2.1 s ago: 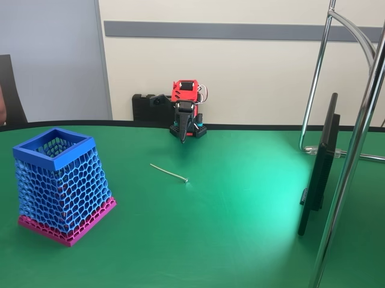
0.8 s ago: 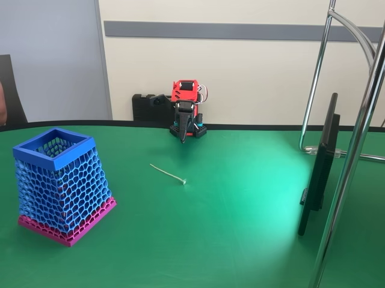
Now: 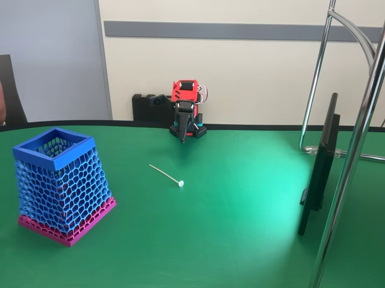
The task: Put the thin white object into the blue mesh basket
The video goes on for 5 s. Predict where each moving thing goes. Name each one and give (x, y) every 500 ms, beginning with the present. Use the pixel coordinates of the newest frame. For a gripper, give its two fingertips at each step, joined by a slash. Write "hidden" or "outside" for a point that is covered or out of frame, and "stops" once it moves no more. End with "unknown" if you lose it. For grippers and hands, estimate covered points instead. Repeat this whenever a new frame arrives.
gripper: (183, 144)/(183, 144) (183, 143)/(183, 143) (180, 141)/(180, 141) (178, 150)/(178, 150) (177, 162)/(177, 162) (180, 171)/(175, 172) (181, 177)/(175, 179) (182, 180)/(175, 183) (180, 182)/(175, 185) stops

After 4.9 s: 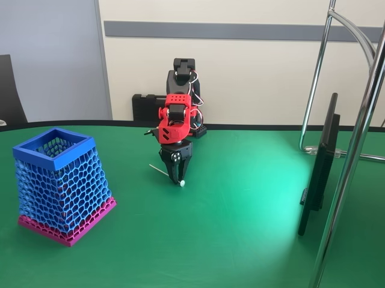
thin white wick with metal base: (167, 175) (168, 175) (169, 172) (168, 163) (147, 153) (124, 123) (101, 94) (83, 88) (73, 104) (68, 106) (76, 114)
gripper: (180, 184)/(177, 185) (180, 184)/(178, 184) (181, 182)/(179, 183) (182, 171)/(181, 171) (161, 148)/(160, 147) (143, 125)/(141, 125) (123, 82)/(122, 80) (105, 82)/(104, 80) (94, 97)/(93, 96) (81, 93)/(80, 91) (90, 101)/(88, 99)

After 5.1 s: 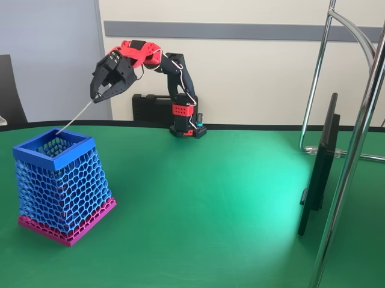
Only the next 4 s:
thin white wick with metal base: (78, 116) (70, 123) (73, 138) (72, 144) stops
gripper: (91, 102)/(89, 100) (75, 106)/(73, 104) (60, 105)/(47, 93) (64, 108)/(49, 95) (99, 94)/(87, 85) (150, 88)/(149, 87) (183, 102)/(183, 102) (187, 123)/(187, 123) (185, 142)/(185, 142)

